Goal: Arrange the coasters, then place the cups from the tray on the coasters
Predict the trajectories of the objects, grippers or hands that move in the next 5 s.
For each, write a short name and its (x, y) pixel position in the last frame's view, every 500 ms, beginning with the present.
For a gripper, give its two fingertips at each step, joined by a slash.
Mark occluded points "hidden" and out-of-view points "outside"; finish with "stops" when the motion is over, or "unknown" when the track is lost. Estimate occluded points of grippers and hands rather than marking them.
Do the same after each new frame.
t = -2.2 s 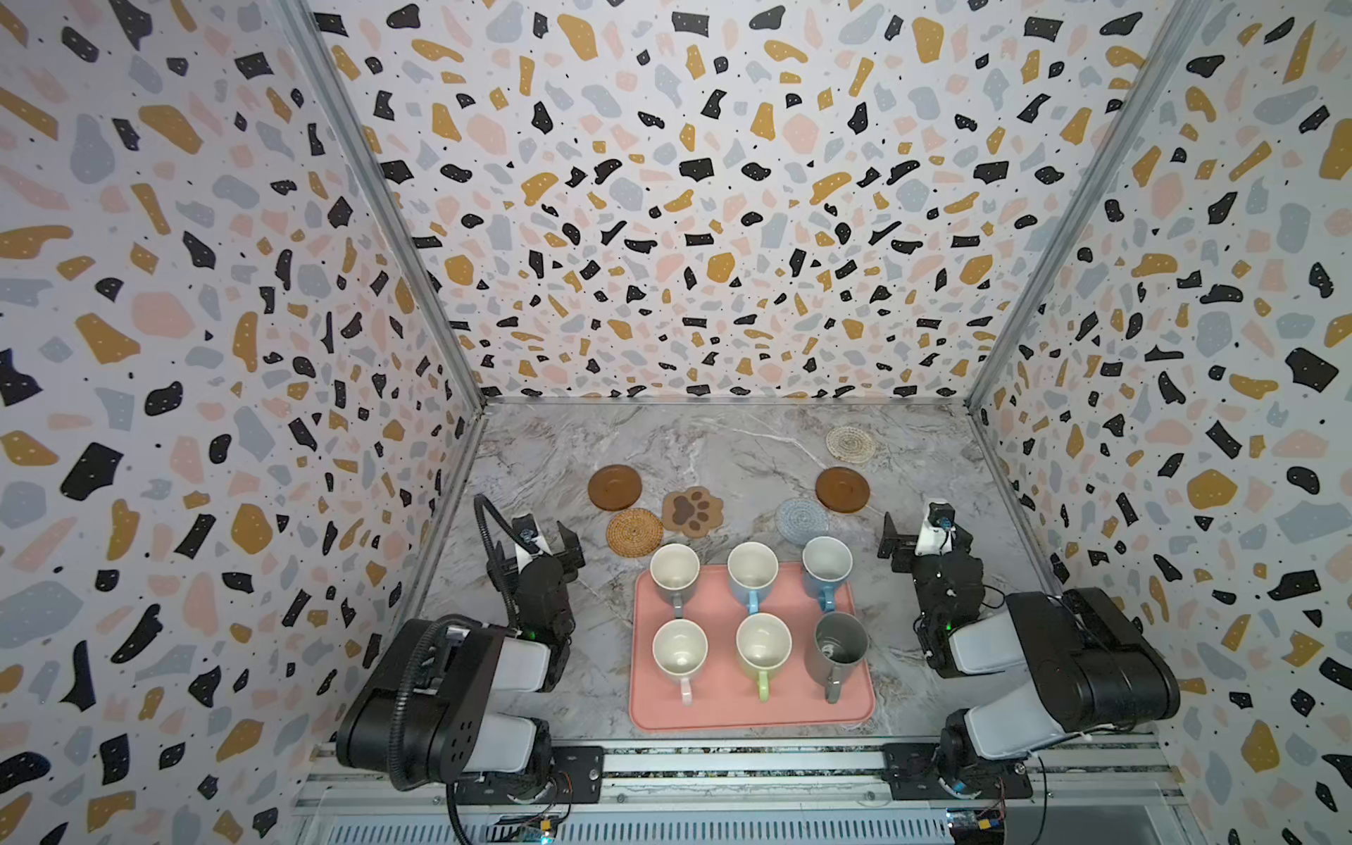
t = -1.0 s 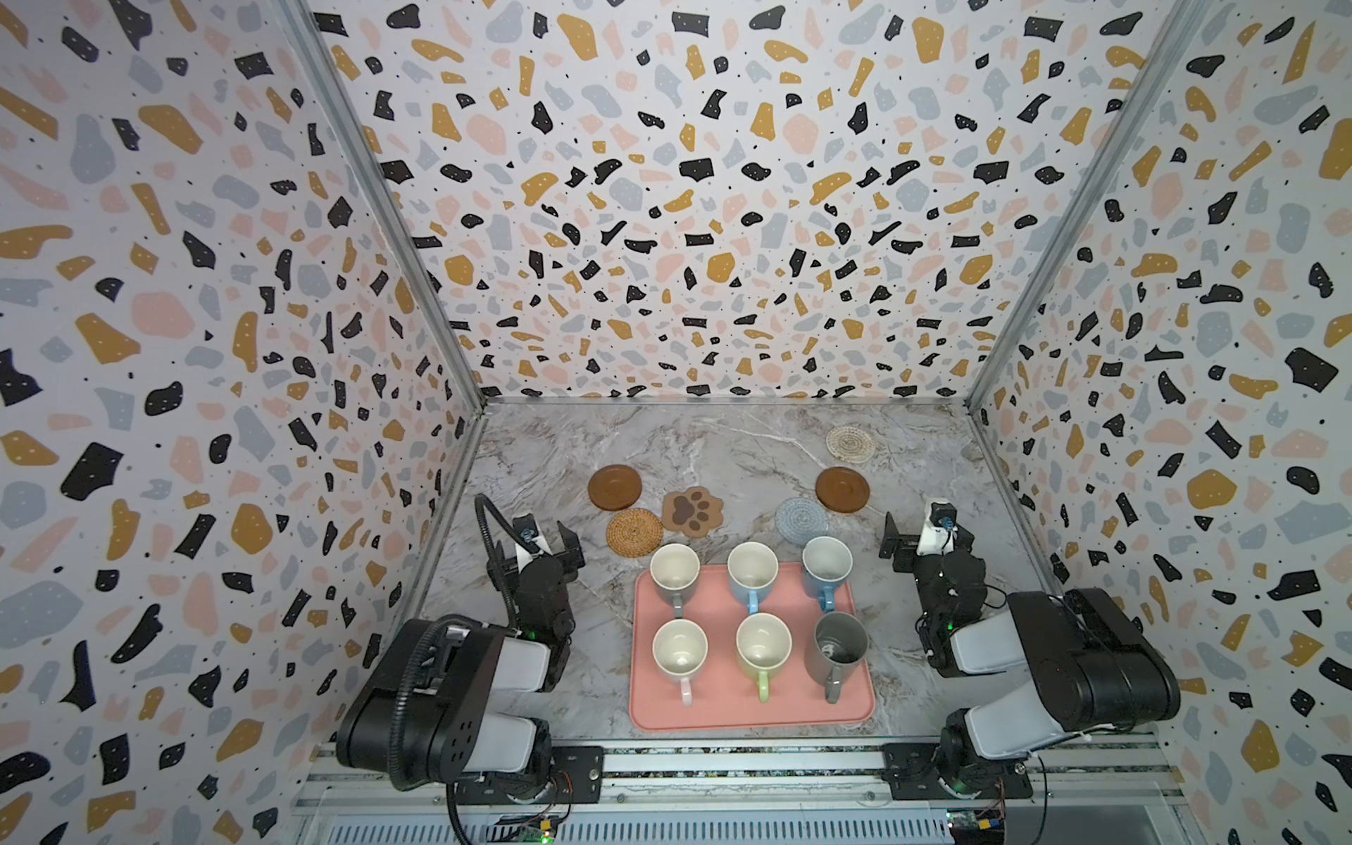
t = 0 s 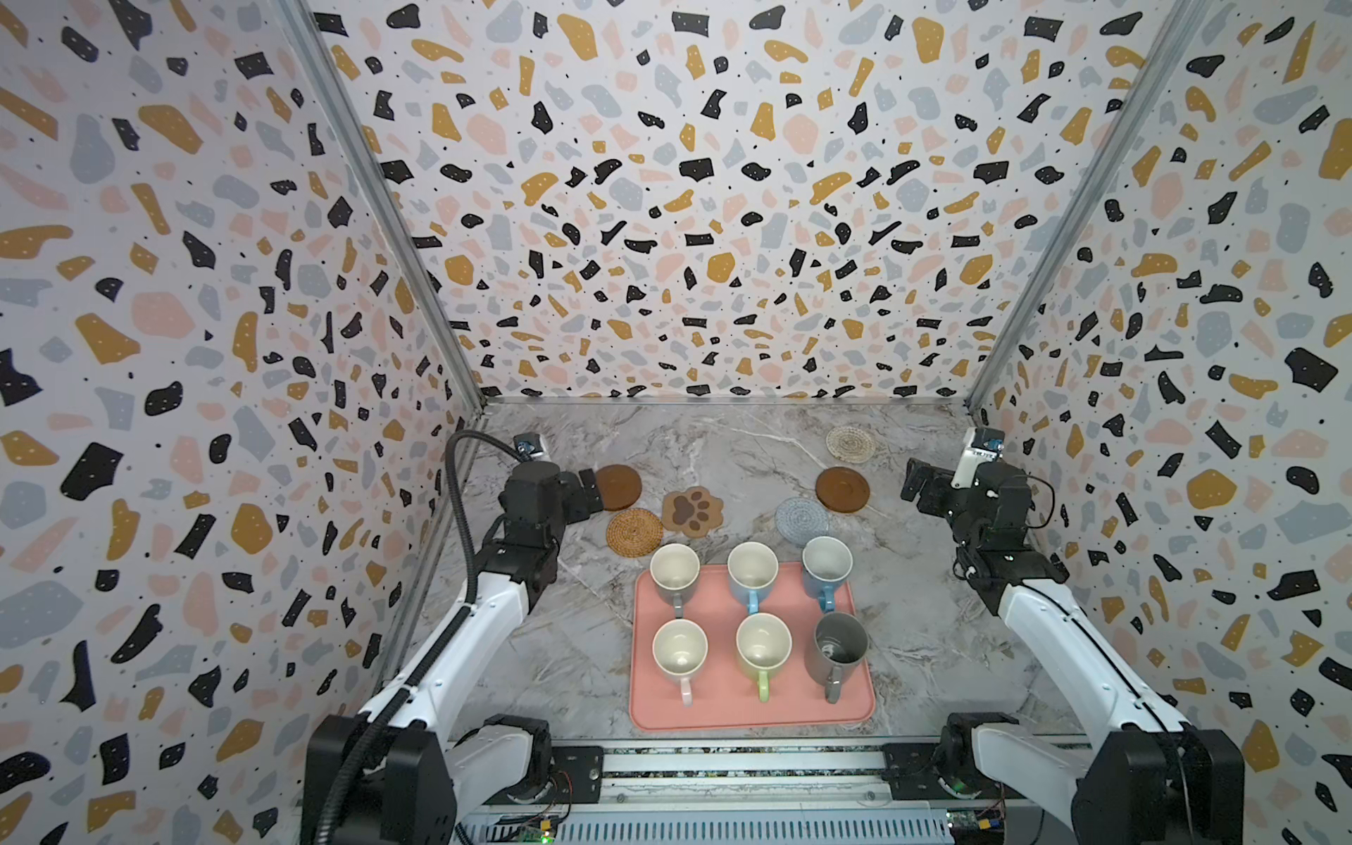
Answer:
dark brown round coaster: (615, 488) (615, 488) (615, 488) (615, 488) (615, 488) (615, 488) (615, 488) (612, 489) (597, 498) (581, 509) (570, 520)
left gripper: (589, 473)/(602, 505) (632, 465)/(640, 499) (616, 462)/(624, 490) (602, 474)/(609, 494) (603, 480)/(610, 498) (602, 480)/(608, 497) (600, 480)/(607, 497) (597, 481)/(604, 499) (584, 488)/(591, 507) (571, 499)/(577, 519) (562, 511)/(566, 532)
right gripper: (902, 494)/(913, 461) (885, 520)/(883, 492) (886, 528)/(880, 500) (887, 535)/(881, 508) (887, 542)/(880, 514) (887, 547)/(877, 518) (887, 552)/(875, 523) stops

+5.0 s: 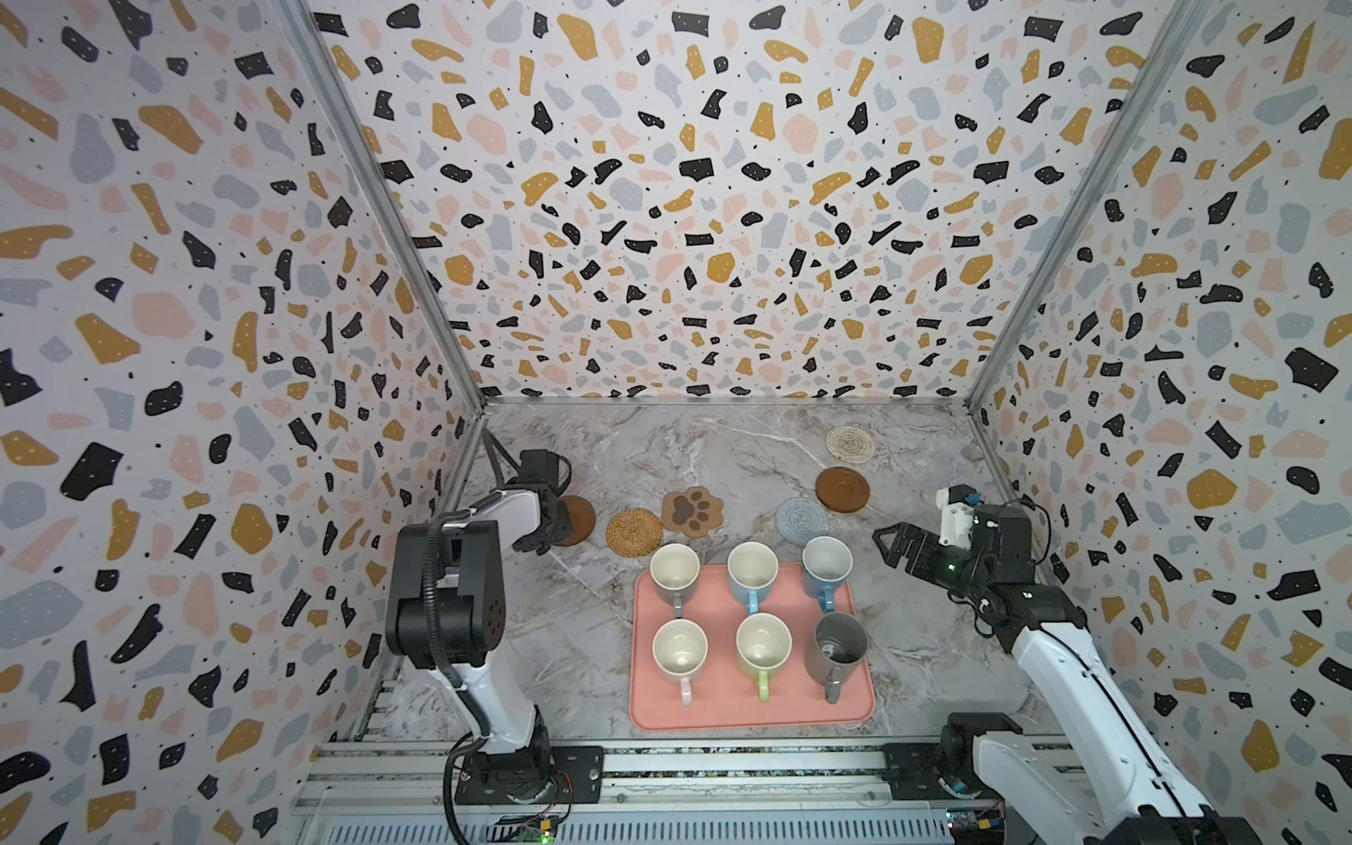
left gripper: (562, 511)/(566, 532) (563, 515)/(567, 536) (569, 517)/(573, 538) (566, 500)/(572, 523) (561, 492)/(567, 518) (598, 510)/(607, 536) (633, 524)/(642, 547) (641, 527)/(650, 547) (647, 522)/(656, 541) (652, 515)/(659, 532) (610, 512)/(620, 530)

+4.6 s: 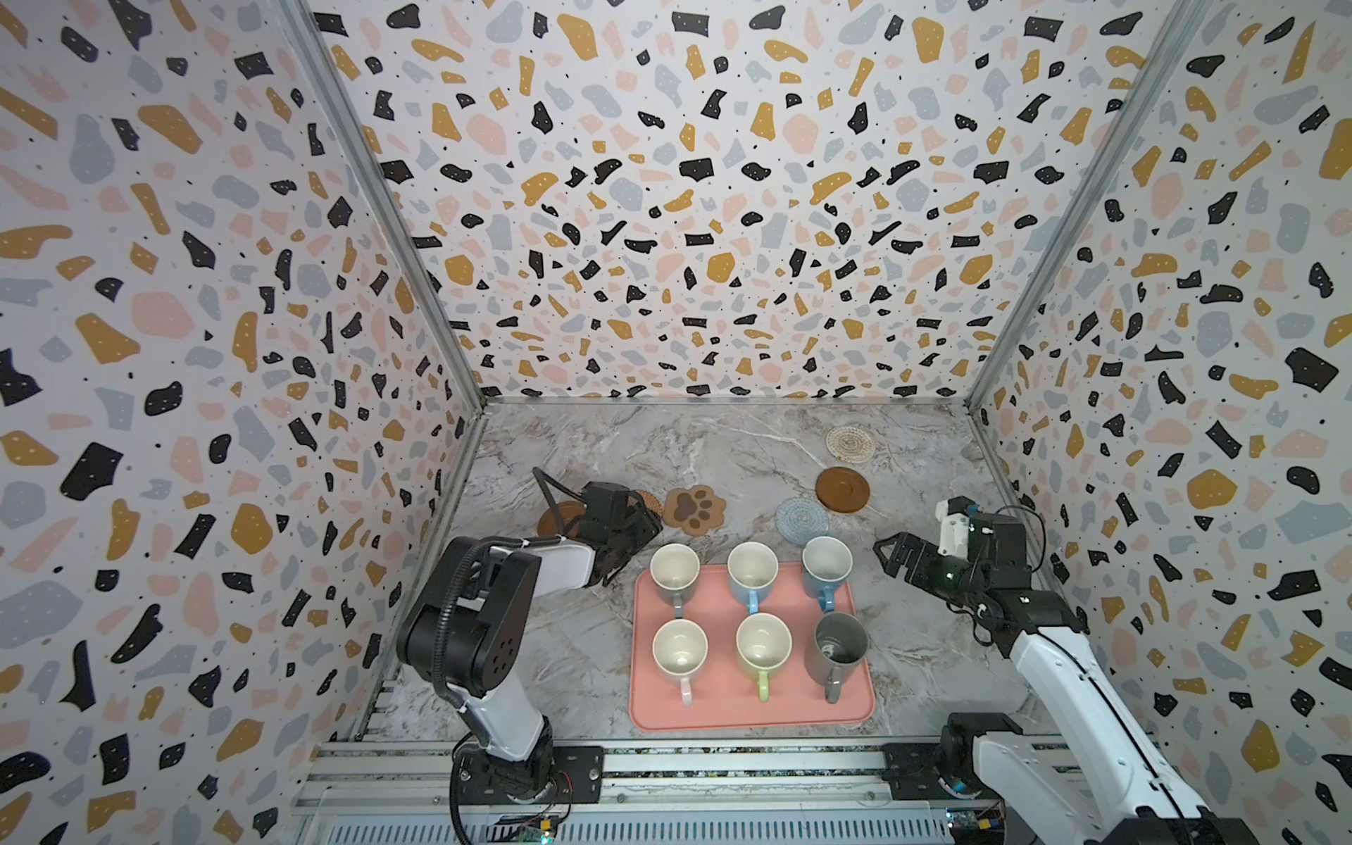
left gripper: (653, 513)/(659, 530) (595, 511)/(606, 530) (541, 510)/(556, 531) (548, 522)/(561, 541) (553, 519)/(566, 538) (557, 515)/(570, 533) (554, 497)/(569, 518) (578, 486)/(594, 507) (637, 472)/(652, 493) (671, 474)/(684, 495) (674, 479)/(685, 500)
right gripper: (887, 570)/(875, 543) (885, 568)/(872, 542) (883, 566)/(870, 541) (879, 564)/(867, 541) (876, 563)/(863, 539) (855, 554)/(846, 532) (782, 500)/(784, 474) (721, 489)/(722, 460) (755, 483)/(757, 453) (787, 490)/(791, 461) (794, 494)/(798, 465)

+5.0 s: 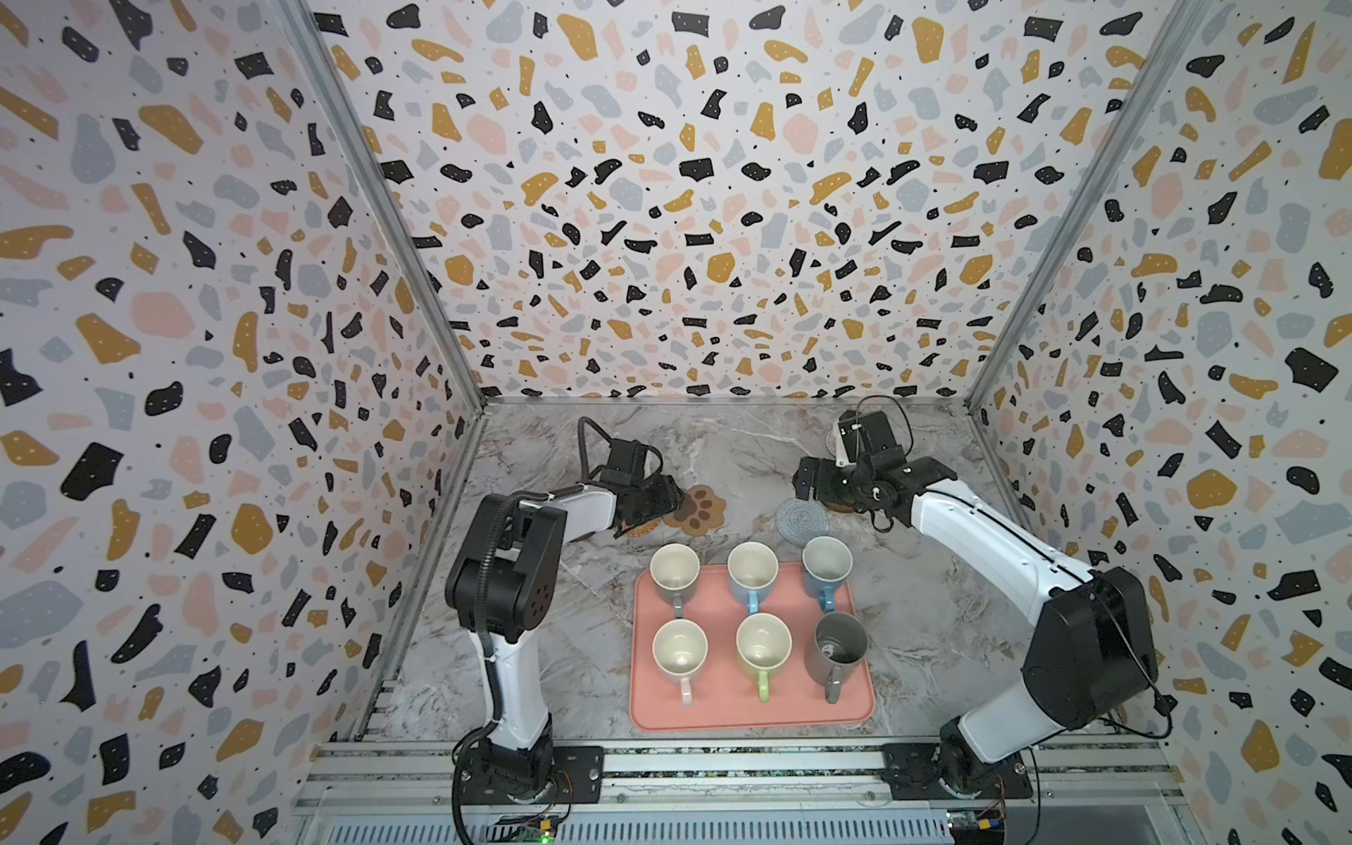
left gripper: (674, 480)/(684, 501) (676, 481)/(687, 503) (679, 480)/(689, 502) (682, 479)/(691, 501) (685, 477)/(693, 501) (686, 477)/(693, 501) (690, 477)/(696, 500) (701, 474)/(707, 497) (703, 475)/(712, 498) (703, 486)/(712, 509) (706, 492)/(714, 515)

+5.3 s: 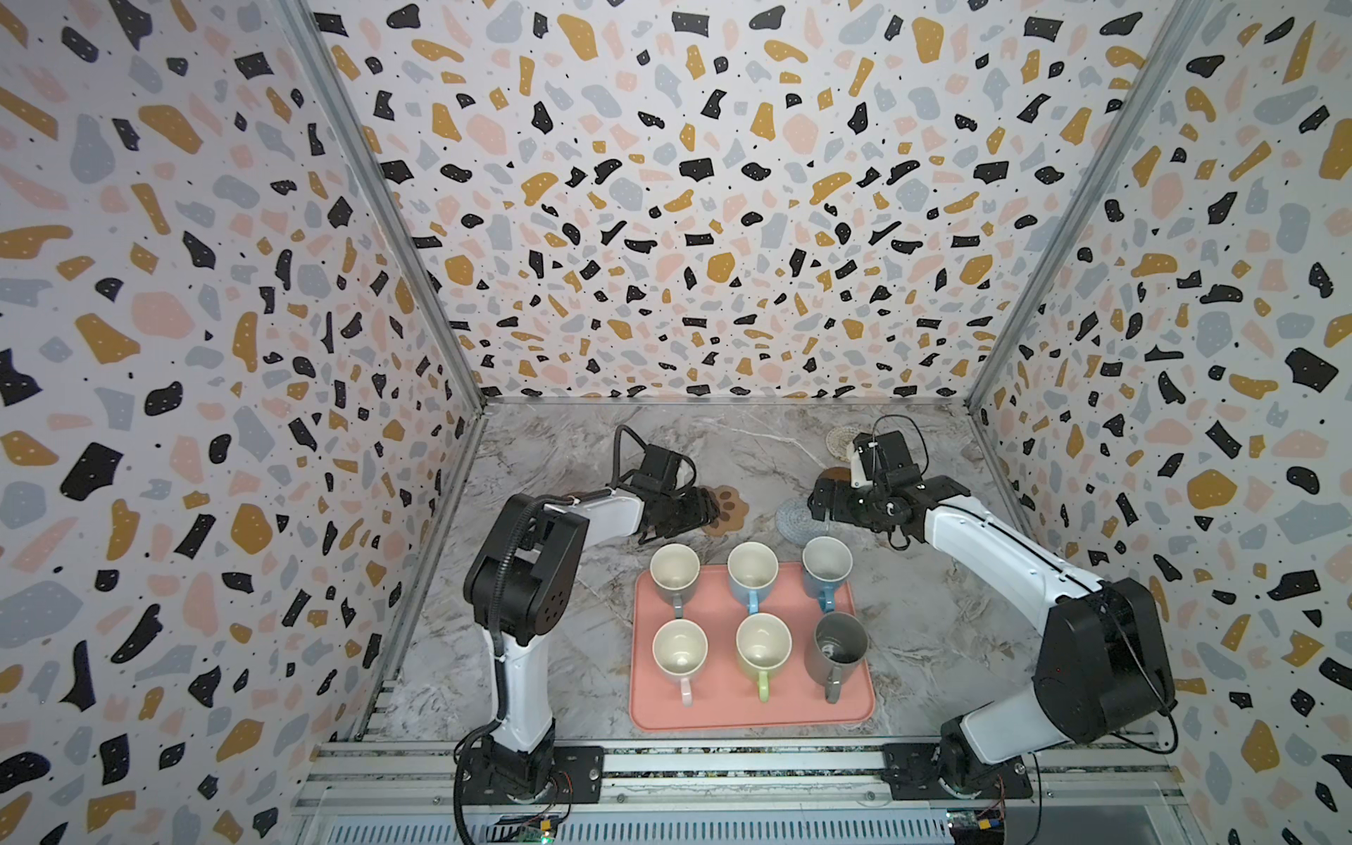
left gripper: (710, 492)/(718, 515) (714, 465)/(722, 489) (728, 441)/(735, 466) (743, 452)/(747, 478) (739, 461)/(743, 487) (730, 449)/(734, 475) (706, 429)/(713, 456) (686, 443)/(694, 472) (675, 452)/(685, 481) (669, 459)/(680, 489) (667, 461)/(677, 492)
right gripper: (809, 513)/(818, 486) (809, 513)/(818, 486) (813, 512)/(822, 483) (820, 510)/(828, 481) (819, 514)/(827, 487) (817, 515)/(825, 489) (813, 515)/(819, 493) (803, 518)/(811, 500) (795, 515)/(804, 498) (799, 496)/(810, 479) (818, 470)/(827, 451)

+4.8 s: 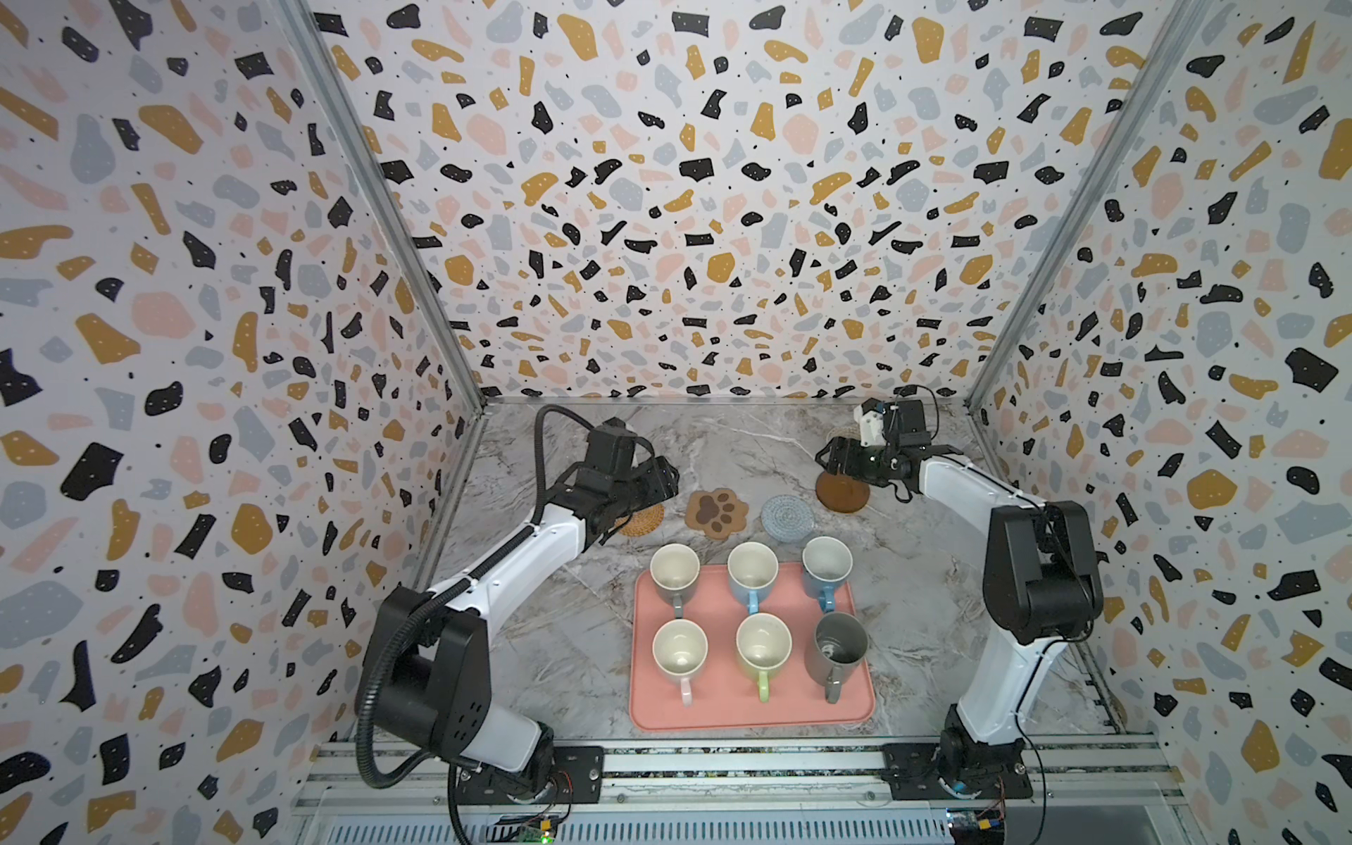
dark brown round coaster: (841, 490) (843, 492) (847, 496) (862, 524) stops
right gripper: (818, 463)/(828, 444) (818, 486)/(826, 467) (820, 496)/(826, 475) (830, 526)/(837, 503) (822, 526)/(828, 505) (820, 526)/(827, 505) (825, 519)/(831, 498) stops

